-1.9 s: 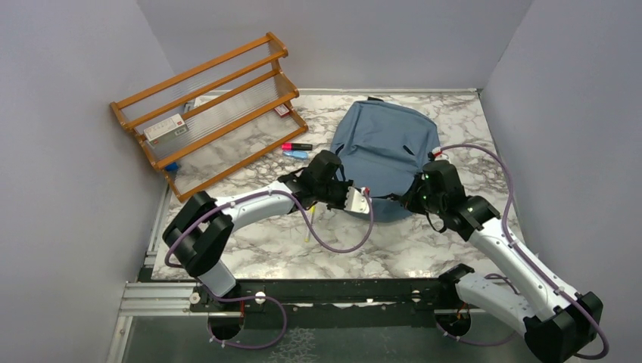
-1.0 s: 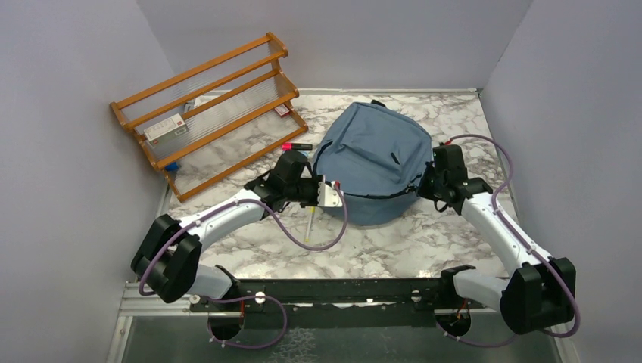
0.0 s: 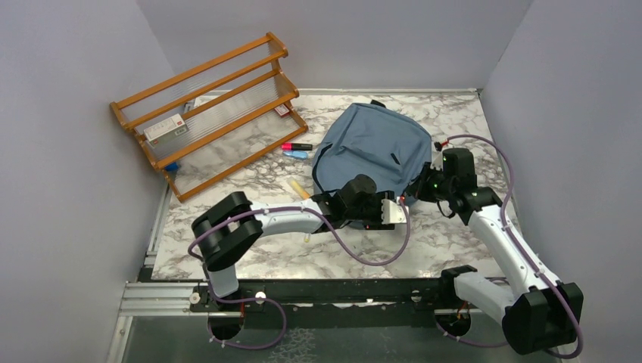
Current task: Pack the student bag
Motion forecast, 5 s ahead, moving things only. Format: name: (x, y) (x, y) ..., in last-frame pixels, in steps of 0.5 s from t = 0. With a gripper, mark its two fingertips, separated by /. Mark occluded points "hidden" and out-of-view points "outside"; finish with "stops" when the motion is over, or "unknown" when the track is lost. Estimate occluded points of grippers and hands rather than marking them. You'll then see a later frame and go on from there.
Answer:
blue backpack: (372, 163) (371, 162) (369, 161) (369, 160) (374, 162) (381, 165) (382, 168) (383, 169) (387, 176) (391, 192) (391, 192)
robot's left gripper: (391, 206)/(391, 222) (389, 204)/(389, 205) (381, 212)/(381, 213) (379, 219)/(379, 219) (390, 221)/(392, 234) (384, 199)/(394, 227) (316, 172)/(341, 178) (319, 185)/(339, 188) (353, 207)/(358, 208) (350, 228)/(368, 235) (356, 166)/(377, 171)
robot's right gripper: (409, 189)/(409, 189) (409, 190)/(409, 190) (414, 192)/(414, 192) (417, 183)/(417, 183) (429, 175)/(429, 175) (439, 163)/(448, 168) (415, 179)/(426, 185) (412, 190)/(422, 196) (416, 183)/(428, 189) (422, 184)/(435, 190) (422, 183)/(434, 191)

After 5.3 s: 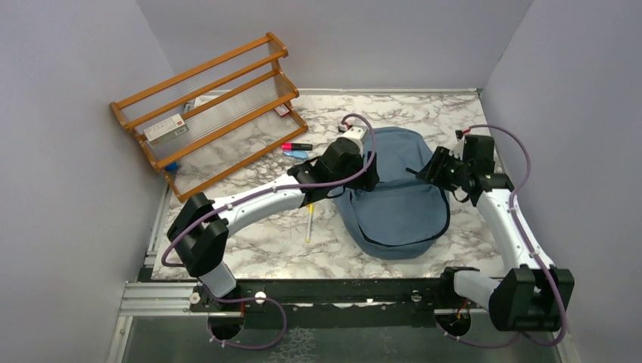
robot's left gripper: (358, 174)/(378, 179) (337, 197)/(357, 202) (336, 199)/(356, 203) (337, 199)/(357, 203) (337, 200)/(357, 204) (335, 203)/(355, 207) (333, 205)/(354, 208) (339, 209)/(355, 212) stops
robot's right gripper: (418, 175)/(429, 180) (408, 155)/(419, 155) (400, 164)/(412, 161) (401, 170)/(414, 166) (407, 170)/(414, 168) (413, 168)/(413, 168) (409, 165)/(409, 165) (394, 169)/(394, 169) (377, 171)/(377, 171) (355, 179)/(355, 179) (347, 178)/(347, 178)

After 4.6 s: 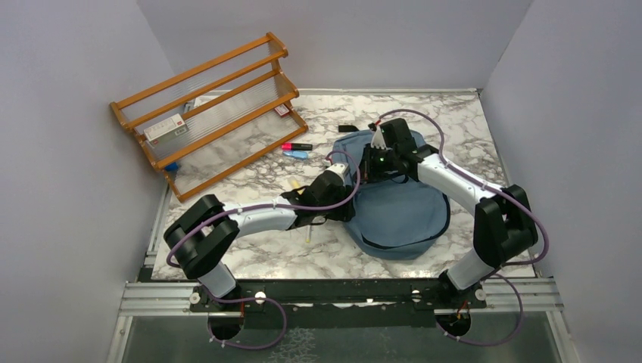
blue backpack: (391, 192) (391, 192) (391, 192) (391, 192) (391, 192) (391, 192) (391, 192) (390, 192) (400, 185) (404, 180) (404, 180)
robot's left gripper: (341, 210)/(355, 213) (342, 210)/(355, 213) (340, 209)/(353, 212) (320, 189)/(339, 193) (297, 185)/(319, 185) (295, 195)/(317, 195) (292, 192)/(315, 193) (291, 192)/(313, 191) (297, 184)/(320, 185) (329, 142)/(353, 147) (352, 141)/(363, 145)
robot's right gripper: (352, 179)/(352, 179) (346, 180)/(346, 180) (343, 179)/(349, 180) (362, 172)/(374, 171) (377, 182)/(388, 182) (374, 174)/(382, 175) (338, 216)/(345, 215) (351, 232)/(358, 231) (402, 209)/(408, 211) (405, 188)/(414, 192) (391, 220)/(401, 224)

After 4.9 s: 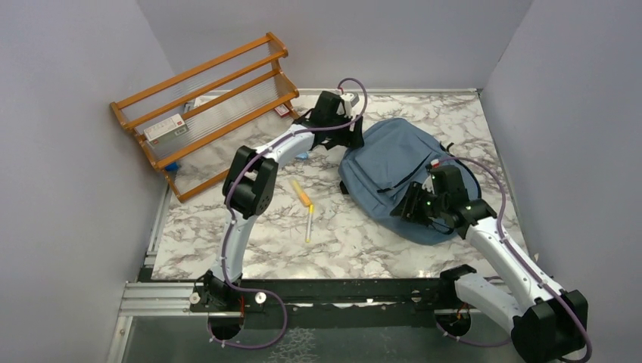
robot's left gripper: (347, 139)/(363, 144) (354, 152)/(355, 152) (340, 175)/(340, 175) (341, 189)/(346, 190) (332, 176)/(350, 180) (316, 157)/(341, 160) (314, 161)/(339, 164) (311, 167)/(336, 170) (312, 168)/(337, 171) (314, 172)/(338, 175) (314, 176)/(338, 180)
robot's right gripper: (392, 213)/(401, 217) (400, 219)/(409, 224) (409, 202)/(418, 206) (406, 175)/(415, 177) (387, 174)/(397, 176) (385, 172)/(399, 175) (381, 160)/(396, 163) (383, 153)/(399, 154) (375, 158)/(388, 159) (375, 169)/(386, 171) (382, 168)/(384, 168)

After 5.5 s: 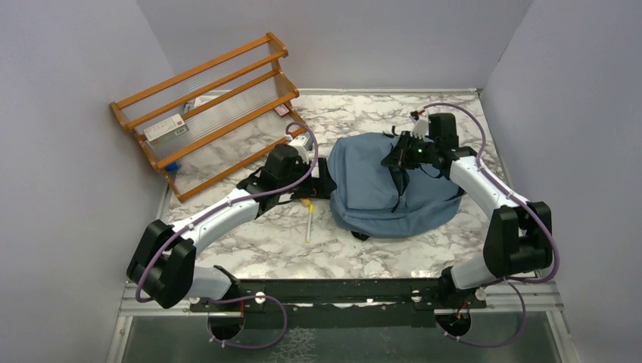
white pen with yellow cap: (309, 224) (309, 224) (309, 224) (309, 224) (309, 224) (309, 224) (309, 224) (310, 222) (309, 204) (343, 183) (374, 166)
robot's left gripper: (313, 183)/(337, 186) (312, 185)/(336, 188) (292, 185)/(319, 185) (269, 183)/(297, 179) (261, 182)/(289, 176) (248, 185)/(277, 179) (245, 184)/(275, 178) (245, 184)/(275, 179) (244, 184)/(274, 179) (252, 176)/(282, 174) (267, 169)/(296, 167)
robot's right gripper: (381, 163)/(382, 163) (387, 161)/(388, 162) (395, 163)/(404, 164) (399, 157)/(411, 159) (338, 198)/(347, 196) (306, 232)/(318, 229) (304, 225)/(315, 224) (308, 226)/(310, 225) (312, 209)/(312, 209) (338, 189)/(338, 189) (370, 169)/(370, 169)

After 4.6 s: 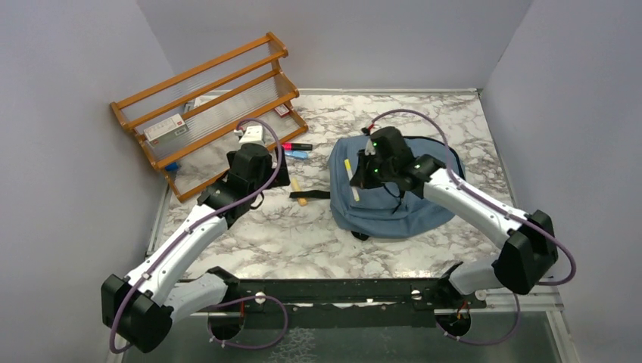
white pen with yellow cap: (352, 180) (379, 162) (418, 171) (439, 182) (442, 188) (443, 189) (436, 190) (421, 189) (413, 177) (408, 173) (404, 176)
robot's left gripper: (254, 172)/(285, 169) (271, 165)/(299, 164) (321, 158)/(347, 163) (367, 154)/(391, 161) (376, 160)/(400, 169) (378, 161)/(401, 171) (377, 162)/(393, 170) (384, 167)/(388, 169) (391, 167)/(391, 167) stops
robot's right gripper: (351, 183)/(351, 183) (381, 165)/(381, 165) (430, 168)/(430, 168) (441, 181)/(441, 181) (443, 190)/(443, 190) (443, 191)/(443, 191) (440, 194)/(440, 194) (422, 193)/(422, 193) (413, 175)/(413, 175) (410, 165)/(410, 165) (403, 172)/(403, 172)

